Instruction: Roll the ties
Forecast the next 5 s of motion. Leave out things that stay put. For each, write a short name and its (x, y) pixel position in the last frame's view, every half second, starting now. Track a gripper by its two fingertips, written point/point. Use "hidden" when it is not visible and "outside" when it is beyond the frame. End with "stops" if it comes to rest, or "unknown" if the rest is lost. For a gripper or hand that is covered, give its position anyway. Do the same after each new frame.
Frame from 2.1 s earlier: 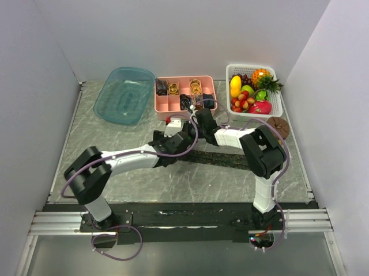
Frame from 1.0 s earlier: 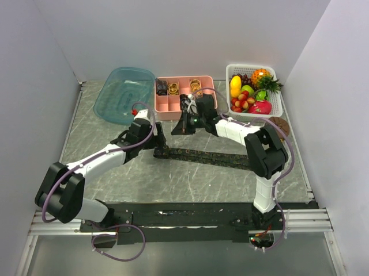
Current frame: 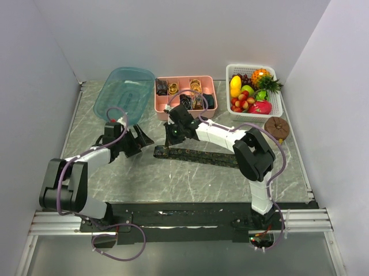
robot's left gripper: (141, 150)/(153, 142) (144, 151)/(155, 143) (148, 150)/(157, 144) (153, 150)/(161, 144) (155, 149)/(162, 145) (149, 149)/(159, 144) (149, 150)/(158, 146) (152, 150)/(159, 146) (157, 149)/(157, 149) (156, 146)/(156, 146) (160, 144)/(160, 144)
robot's right gripper: (166, 144)/(166, 144) (168, 145)/(168, 145) (169, 149)/(169, 149) (169, 152)/(169, 152) (168, 153)/(168, 153) (167, 147)/(167, 147) (166, 151)/(166, 151) (164, 150)/(164, 150) (164, 150)/(164, 150) (161, 150)/(161, 150) (161, 149)/(161, 149)

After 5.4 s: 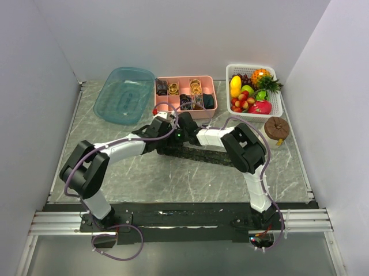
dark patterned necktie: (205, 156) (207, 156) (210, 157) (210, 157) stops
robot's left gripper: (164, 144)/(164, 144) (166, 146)/(166, 146) (168, 147)/(168, 147) (167, 146)/(176, 147) (164, 146)/(181, 146) (149, 146)/(164, 142) (151, 150)/(163, 144) (155, 148)/(166, 143) (161, 146)/(170, 143) (167, 145)/(171, 143) (170, 144)/(170, 144)
robot's right gripper: (162, 149)/(162, 149) (165, 150)/(165, 150) (171, 144)/(171, 144) (178, 145)/(178, 145) (179, 144)/(179, 144) (173, 147)/(173, 147) (165, 146)/(165, 146) (171, 145)/(171, 145) stops

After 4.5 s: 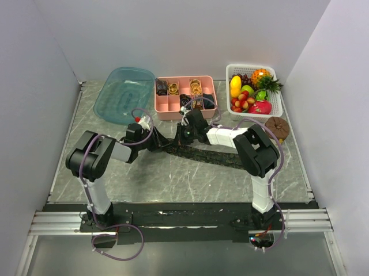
robot's left gripper: (167, 145)/(171, 143) (170, 144)/(171, 144) (170, 144)/(170, 144) (170, 144)/(170, 144) (166, 143)/(166, 143) (166, 144)/(167, 144) (168, 144)/(169, 144) (170, 145)/(171, 145) (174, 146)/(174, 146) (175, 147)/(177, 147) (176, 146)/(184, 148)
robot's right gripper: (173, 144)/(173, 144) (174, 144)/(174, 144) (177, 142)/(177, 142) (177, 147)/(177, 147) (172, 147)/(172, 147) (168, 149)/(168, 149) (168, 149)/(168, 149) (170, 150)/(170, 150) (174, 150)/(174, 150) (179, 146)/(179, 146) (185, 147)/(185, 147)

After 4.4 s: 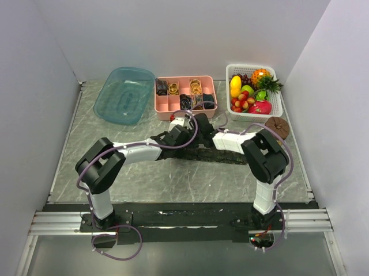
robot's left gripper: (175, 147)/(175, 147) (176, 146)/(182, 148) (175, 146)/(187, 149) (168, 145)/(186, 147) (148, 143)/(165, 139) (158, 150)/(171, 145) (165, 150)/(174, 145) (169, 149)/(176, 145) (172, 149)/(178, 146) (176, 148)/(177, 147) (175, 147)/(176, 146)
robot's right gripper: (178, 148)/(178, 148) (184, 147)/(184, 147) (188, 146)/(188, 146) (184, 143)/(184, 143) (173, 145)/(173, 145) (175, 148)/(175, 148) (178, 147)/(178, 147) stops

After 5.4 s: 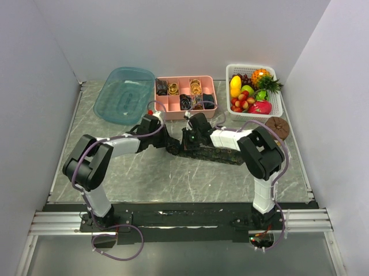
robot's left gripper: (172, 144)/(173, 144) (173, 143)/(175, 143) (174, 144)/(176, 145) (175, 146)/(177, 147) (176, 146)/(179, 147) (175, 148)/(186, 152) (178, 147)/(189, 151) (182, 144)/(193, 148) (190, 148)/(201, 151) (193, 147)/(206, 150) (169, 132)/(185, 132)
robot's right gripper: (180, 149)/(180, 149) (175, 148)/(175, 148) (177, 149)/(177, 149) (183, 148)/(183, 148) (189, 147)/(189, 147) (193, 147)/(193, 147) (194, 144)/(194, 144) (195, 144)/(195, 144) (199, 145)/(199, 145) (201, 145)/(201, 145) (196, 148)/(196, 148)

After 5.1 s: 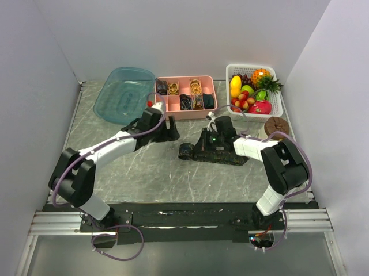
dark patterned necktie: (213, 156) (213, 156) (213, 156) (212, 155) (211, 154) (208, 151) (204, 148) (201, 149) (201, 149) (203, 150) (205, 151)
robot's left gripper: (164, 138)/(180, 136) (174, 152)/(186, 147) (178, 152)/(187, 147) (180, 151)/(188, 147) (183, 151)/(188, 149) (183, 145)/(185, 145) (175, 143)/(179, 143) (174, 145)/(178, 146) (176, 145)/(180, 147) (176, 145)/(182, 147) (182, 146)/(190, 148)
robot's right gripper: (194, 149)/(194, 149) (194, 150)/(194, 150) (193, 147)/(193, 147) (192, 149)/(192, 149) (191, 149)/(191, 149) (188, 145)/(188, 145) (179, 144)/(179, 144) (180, 148)/(180, 148) (187, 149)/(187, 149) (190, 149)/(190, 149) (192, 148)/(192, 148)

